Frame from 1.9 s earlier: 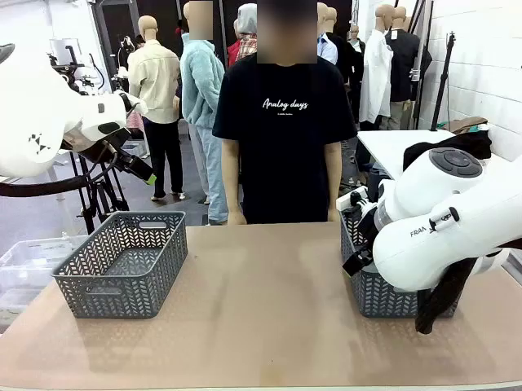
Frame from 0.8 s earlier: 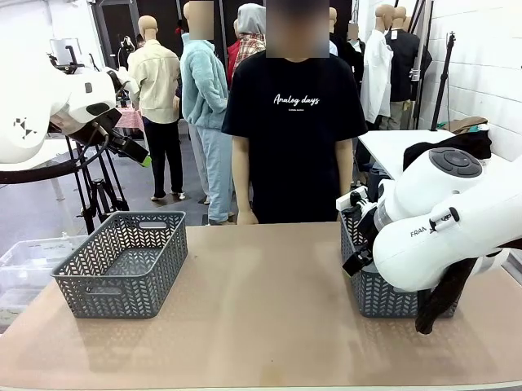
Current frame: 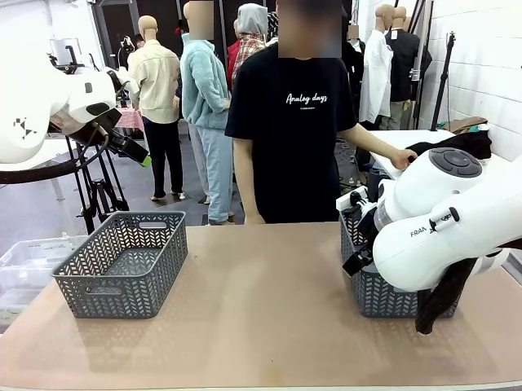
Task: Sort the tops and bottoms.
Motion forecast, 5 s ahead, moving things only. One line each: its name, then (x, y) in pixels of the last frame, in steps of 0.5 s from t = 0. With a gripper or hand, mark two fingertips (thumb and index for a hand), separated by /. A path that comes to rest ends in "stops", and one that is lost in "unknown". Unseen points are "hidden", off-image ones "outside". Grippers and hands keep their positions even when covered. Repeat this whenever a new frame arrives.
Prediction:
white perforated plastic basket: hidden hidden (449, 147) (433, 141) (352, 162) (265, 167) (237, 171) (255, 195) (269, 238) (245, 210) (251, 157)
heather gray garment: hidden hidden hidden hidden hidden hidden hidden (255, 184) (266, 225) (270, 233) (271, 233)
orange garment with yellow print: hidden hidden (440, 147) (425, 141) (344, 158) (263, 164) (238, 168) (259, 216) (271, 253) (274, 260) (274, 261)
black garment: (449, 149) (450, 149) (451, 134) (441, 121) (361, 142) (281, 146) (270, 171) (262, 248) (269, 276) (270, 281) (270, 281)
light gray garment: hidden hidden hidden hidden hidden hidden (247, 165) hidden (268, 251) stops
hand on the left: (265, 230)/(259, 241) (266, 230)/(259, 241) (280, 222)/(275, 234) (336, 167)/(340, 177) (303, 152)/(312, 179) (236, 139)/(228, 154) (219, 126)/(206, 134) (237, 151)/(263, 146) (263, 184)/(280, 189) (241, 152)/(254, 152) (229, 114)/(237, 115)
hand on the right: (410, 165)/(418, 157) (412, 160)/(423, 153) (408, 152)/(417, 142) (394, 139)/(400, 131) (365, 147)/(373, 150) (323, 138)/(336, 158) (272, 129)/(271, 163) (275, 188)/(272, 212) (298, 226)/(293, 246) (303, 225)/(305, 244) (318, 181)/(324, 199)
robot's left gripper: (146, 163)/(118, 150) (146, 163)/(118, 150) (147, 164)/(119, 151) (177, 198)/(152, 186) (168, 242)/(143, 230) (158, 233)/(133, 223) stops
robot's right gripper: (373, 253)/(347, 271) (373, 253)/(347, 271) (373, 252)/(347, 271) (374, 221)/(348, 242) (360, 218)/(334, 237) stops

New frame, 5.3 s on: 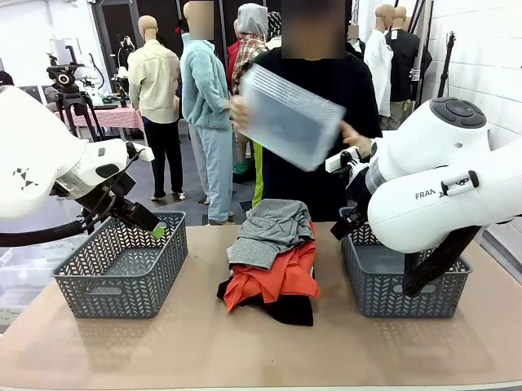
hand on the left: (243, 100)/(244, 112) (346, 142)/(353, 141) (304, 186)/(304, 198) (256, 224)/(250, 235) (259, 221)/(253, 231) (262, 219)/(256, 230) (267, 215)/(263, 227) (275, 207)/(274, 219) (279, 202)/(281, 214) stops
hand on the right: (340, 123)/(342, 143) (383, 140)/(394, 147) (372, 166)/(379, 177) (363, 191)/(369, 203) (358, 210)/(363, 222) (353, 216)/(358, 227) (352, 218)/(356, 229) (349, 213)/(352, 225) (347, 207)/(350, 219) stops
robot's left gripper: (159, 235)/(133, 225) (159, 235)/(133, 225) (159, 235)/(133, 225) (159, 235)/(133, 225) (159, 235)/(133, 225) (159, 235)/(133, 225) (159, 235)/(133, 225) (176, 223)/(151, 209) (223, 198)/(198, 188) (224, 202)/(198, 193) (247, 214)/(223, 206)

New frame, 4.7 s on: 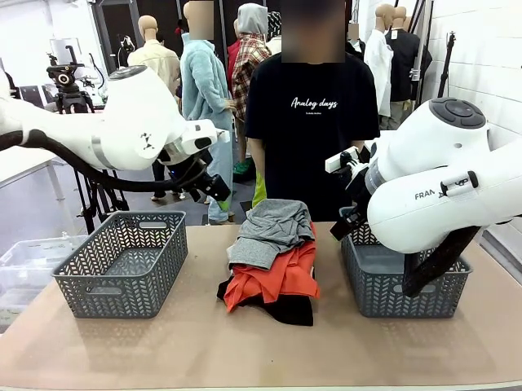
heather gray garment: (271, 233) (271, 233) (271, 233) (271, 234) (271, 235) (271, 233) (264, 214) (250, 198) stops
hand on the left: (279, 201)/(281, 213) (276, 201)/(278, 213) outside outside outside outside outside outside outside outside (206, 218)/(200, 222)
hand on the right: (347, 205)/(350, 218) (346, 205)/(349, 218) (343, 205)/(346, 218) outside outside outside outside outside outside outside (328, 218)/(331, 228)
robot's left gripper: (225, 208)/(199, 200) (258, 216)/(235, 209) (275, 221)/(251, 213) (275, 225)/(254, 219) (270, 228)/(261, 226) (266, 226)/(265, 226) (242, 145)/(241, 145) (235, 110)/(235, 110) stops

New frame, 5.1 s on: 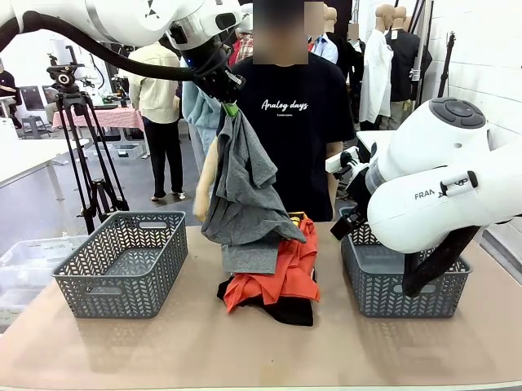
heather gray garment: (249, 200) (249, 200) (249, 200) (249, 200) (249, 200) (212, 187) (166, 172) (120, 156) (135, 215) (135, 239) (130, 256)
hand on the left: (206, 218)/(200, 222) (166, 165)/(161, 172) (159, 187)/(150, 200) (158, 194)/(147, 210) (156, 193)/(146, 208) (154, 182)/(144, 195) (152, 168)/(142, 179) (150, 155)/(140, 163) (243, 204)/(237, 214) (263, 218)/(258, 228) (265, 222)/(259, 233)
hand on the right: (328, 218)/(331, 228) (345, 218)/(349, 228) (359, 215)/(363, 227) (363, 215)/(367, 226) (360, 215)/(364, 226) (358, 215)/(362, 226) (357, 215)/(361, 226) (356, 215)/(360, 226) (356, 216)/(360, 228) (358, 217)/(362, 229) (361, 218)/(365, 230)
robot's left gripper: (233, 113)/(233, 113) (233, 113)/(233, 113) (233, 113)/(233, 113) (233, 113)/(233, 113) (233, 113)/(233, 113) (231, 107)/(230, 106) (171, 51)/(170, 51) (115, 73)/(114, 73) (120, 147)/(119, 147) (113, 199)/(112, 199) (122, 221)/(119, 221)

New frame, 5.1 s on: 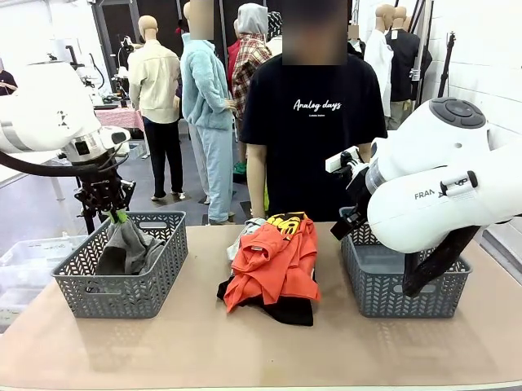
hand on the left: (265, 223)/(259, 234) (263, 224)/(257, 235) (254, 226)/(248, 236) (246, 228)/(239, 239) (244, 229)/(237, 239) stops
hand on the right: (361, 218)/(365, 230) (358, 218)/(362, 230) (347, 219)/(351, 231) (338, 222)/(342, 233) (333, 224)/(337, 235) stops
robot's left gripper: (122, 221)/(115, 221) (128, 218)/(106, 221) (128, 218)/(106, 221) (128, 218)/(106, 221) (128, 218)/(106, 221) (128, 218)/(106, 221) (144, 185)/(123, 183) (157, 191)/(137, 187) (154, 204)/(136, 201) (163, 218)/(136, 215) (167, 215)/(138, 211)

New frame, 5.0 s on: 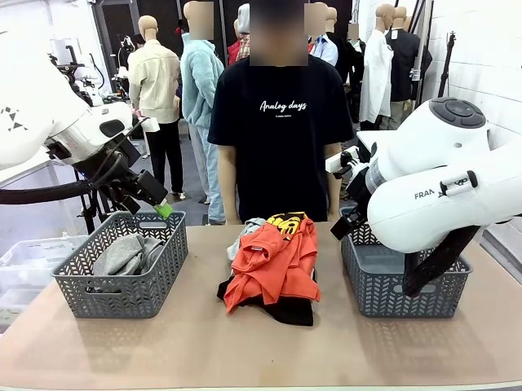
orange garment with yellow print: (274, 261) (274, 261) (274, 261) (274, 261) (274, 262) (274, 263) (273, 260) (268, 228) (263, 200) (261, 185) (259, 177)
robot's right gripper: (362, 218)/(335, 236) (333, 210)/(307, 228) (308, 202)/(283, 214) (305, 207)/(281, 213) (308, 222)/(284, 227) (298, 226)/(286, 229) (290, 225)/(286, 226) (271, 190)/(267, 192) (256, 127)/(251, 129) stops

